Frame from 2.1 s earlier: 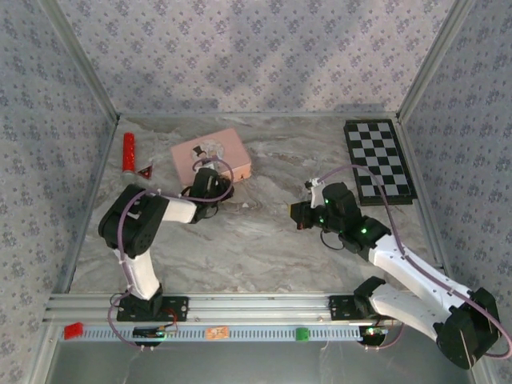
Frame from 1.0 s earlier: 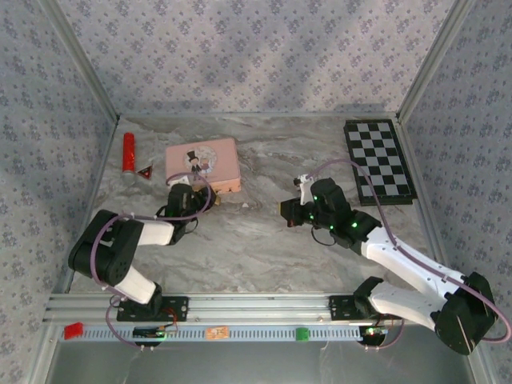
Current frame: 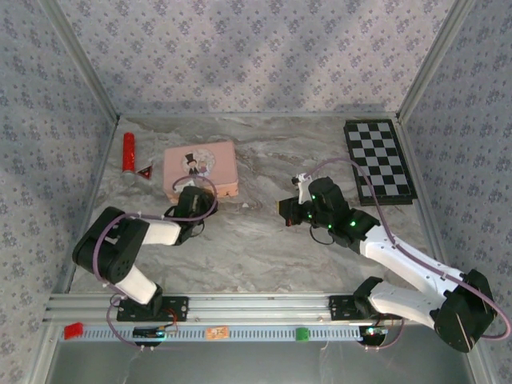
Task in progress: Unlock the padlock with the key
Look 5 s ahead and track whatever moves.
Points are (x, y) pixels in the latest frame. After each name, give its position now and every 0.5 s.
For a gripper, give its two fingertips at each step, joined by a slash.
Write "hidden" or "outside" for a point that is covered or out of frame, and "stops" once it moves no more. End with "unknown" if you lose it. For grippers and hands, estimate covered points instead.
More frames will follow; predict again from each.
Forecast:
brass padlock: hidden hidden hidden hidden hidden hidden (206, 209) (211, 211) (214, 211) stops
robot's left gripper: (209, 201)/(212, 199) (204, 204)/(210, 200) (189, 210)/(199, 205) (185, 211)/(197, 205) (197, 207)/(208, 204) (200, 205)/(205, 203) (204, 205)/(206, 204) (212, 210)/(214, 209) (216, 208)/(218, 207) stops
robot's right gripper: (279, 204)/(279, 204) (279, 204)/(279, 204) (279, 204)/(279, 204) (278, 203)/(278, 203) (278, 204)/(278, 204) (278, 204)/(278, 204) (268, 206)/(268, 206) (250, 222)/(250, 222) (235, 233)/(235, 233) (234, 229)/(234, 229) (233, 227)/(233, 227)

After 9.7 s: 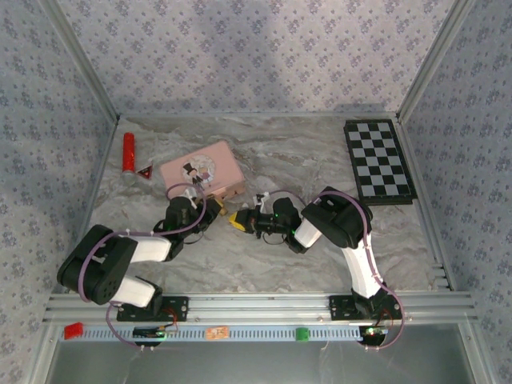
pink tin case: (203, 175) (203, 175) (203, 174) (204, 174) (206, 173) (208, 172) (212, 172) (216, 173) (214, 176) (212, 179) (212, 182)
brass padlock: (222, 208) (222, 208) (222, 207) (224, 207) (226, 207) (230, 205) (233, 205) (234, 208) (229, 210) (224, 213) (221, 215)
small silver key: (228, 217) (228, 217) (228, 216) (230, 215) (233, 215) (236, 212) (240, 212) (242, 216) (236, 218) (231, 221) (228, 224)
robot's left gripper: (221, 206)/(221, 204) (221, 206)/(221, 204) (221, 204)/(222, 203) (223, 205)/(224, 203) (226, 205)/(227, 203) (230, 203)/(231, 201) (234, 204)/(235, 203) (234, 205)/(235, 203) (228, 207)/(229, 205) (223, 210)/(224, 209) (221, 212)/(222, 211)
robot's right gripper: (231, 218)/(231, 219) (231, 218)/(231, 218) (232, 216)/(232, 216) (232, 215)/(232, 215) (233, 214)/(233, 214) (237, 211)/(237, 211) (239, 208)/(241, 214) (249, 215)/(253, 224) (250, 214)/(255, 222) (244, 222)/(255, 216) (236, 245)/(246, 228)

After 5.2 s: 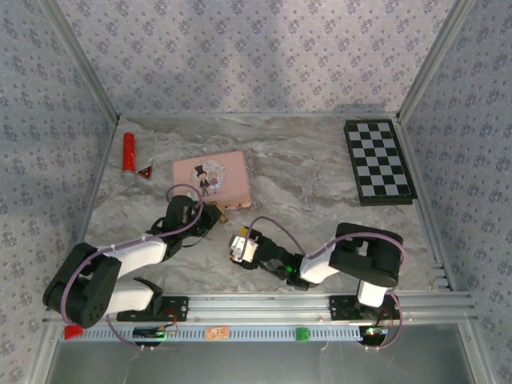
robot's right gripper: (232, 248)/(240, 231) (227, 239)/(234, 226) (228, 233)/(233, 225) (227, 231)/(232, 224) (227, 230)/(230, 224) (226, 229)/(229, 225) (226, 229)/(228, 225) (225, 227)/(228, 224) (226, 226)/(228, 225) (228, 225)/(228, 225) (234, 223)/(234, 223)

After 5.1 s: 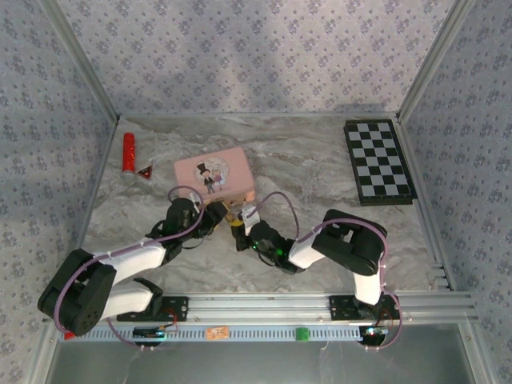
pink tin case: (214, 179) (215, 179) (216, 179) (216, 179) (216, 179) (216, 179) (219, 178) (231, 176) (236, 175) stops
brass padlock: (228, 213) (231, 212) (233, 212) (235, 211) (235, 211) (235, 211) (236, 210) (245, 206) (249, 204) stops
small silver key: (234, 222) (237, 221) (240, 220) (244, 219) (245, 219) (246, 219) hidden (245, 214) stops
robot's left gripper: (222, 217)/(228, 209) (222, 220)/(229, 211) (221, 217)/(228, 208) (199, 208)/(206, 199) (182, 204)/(190, 194) (177, 194)/(187, 185) (183, 191)/(193, 184) (205, 196)/(215, 191) (211, 199)/(222, 194) stops
robot's right gripper: (234, 223)/(234, 223) (236, 223)/(236, 223) (238, 222)/(238, 222) (243, 221)/(245, 220) (244, 220)/(250, 219) (246, 215)/(256, 211) (239, 213)/(247, 207) (250, 202)/(256, 199) (256, 196)/(262, 197) (253, 194)/(257, 196) (251, 193)/(254, 194)

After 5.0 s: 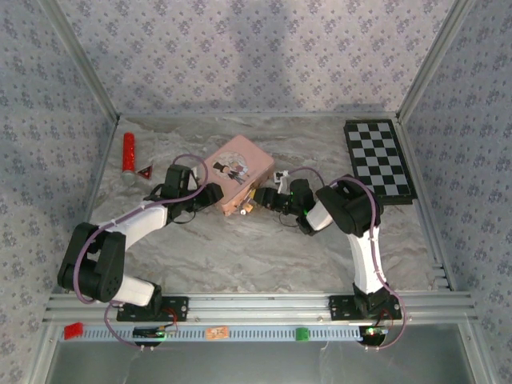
brass padlock: (248, 203) (246, 202) (247, 202) (252, 201) (253, 201) (254, 199) (256, 193) (259, 188) (263, 185) (276, 187) (296, 191)
small silver key: (243, 212) (241, 209) (243, 209) (249, 210) (251, 209) (252, 207) (253, 202) (255, 197) (259, 195) (270, 198) (290, 202)
robot's right gripper: (251, 193)/(254, 194) (252, 191)/(253, 192) (255, 191)/(255, 191) (258, 190)/(258, 190) (259, 189)/(260, 189) (261, 187)/(261, 187) (264, 183)/(264, 183) (267, 179)/(267, 179) (271, 175)/(271, 175) (281, 178)/(281, 178) (304, 185)/(304, 185)

